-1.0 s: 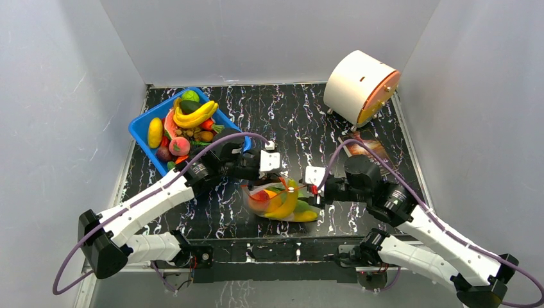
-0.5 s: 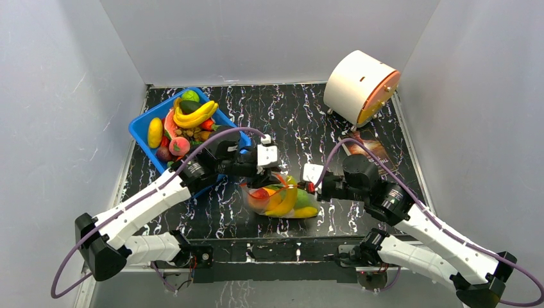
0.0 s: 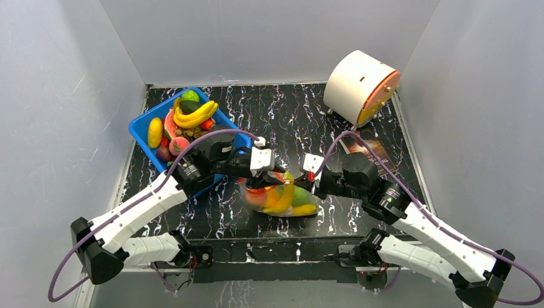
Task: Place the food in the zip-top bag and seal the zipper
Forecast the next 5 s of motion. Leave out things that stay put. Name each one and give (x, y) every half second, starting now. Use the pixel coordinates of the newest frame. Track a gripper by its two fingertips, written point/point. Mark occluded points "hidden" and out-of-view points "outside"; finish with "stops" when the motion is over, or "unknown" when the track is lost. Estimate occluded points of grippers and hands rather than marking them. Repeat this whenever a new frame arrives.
clear zip-top bag with red zipper, filled with toy food: (280, 196) (280, 197) (279, 196) (276, 194) (278, 191) (283, 187) (286, 187) (296, 185) (298, 185) (302, 192) (304, 194)
robot's left gripper: (286, 174)/(285, 182) (288, 177)/(288, 186) (288, 179)/(288, 180) (282, 177)/(282, 177) (276, 178)/(276, 178) (270, 179)/(270, 180) (267, 181)/(267, 181) (261, 185)/(261, 185) (256, 187)/(256, 187) (259, 191)/(260, 195) (242, 160)/(253, 173)
robot's right gripper: (293, 182)/(293, 182) (292, 181)/(292, 181) (292, 178)/(292, 178) (297, 172)/(297, 172) (303, 167)/(303, 167) (308, 164)/(308, 164) (313, 163)/(313, 163) (324, 162)/(324, 162) (325, 166)/(325, 166) (323, 168)/(323, 168) (311, 148)/(312, 148)

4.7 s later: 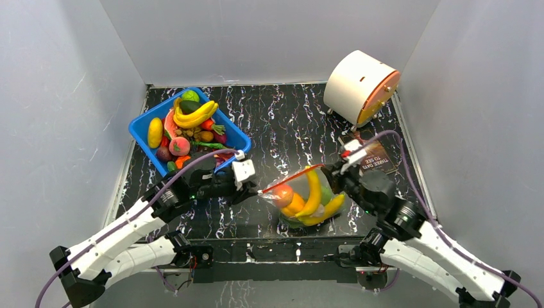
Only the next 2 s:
clear zip-top bag with red zipper, filled with toy food: (304, 197) (303, 192) (302, 187) (301, 182) (300, 179)
robot's left gripper: (258, 187)/(259, 192) (239, 158)/(254, 176) (234, 157)/(254, 177) (230, 153)/(254, 163) (215, 146)/(239, 153)
robot's right gripper: (321, 167)/(321, 167) (312, 145)/(314, 144) (298, 137)/(322, 127) (308, 142)/(333, 139) (327, 148)/(351, 147)

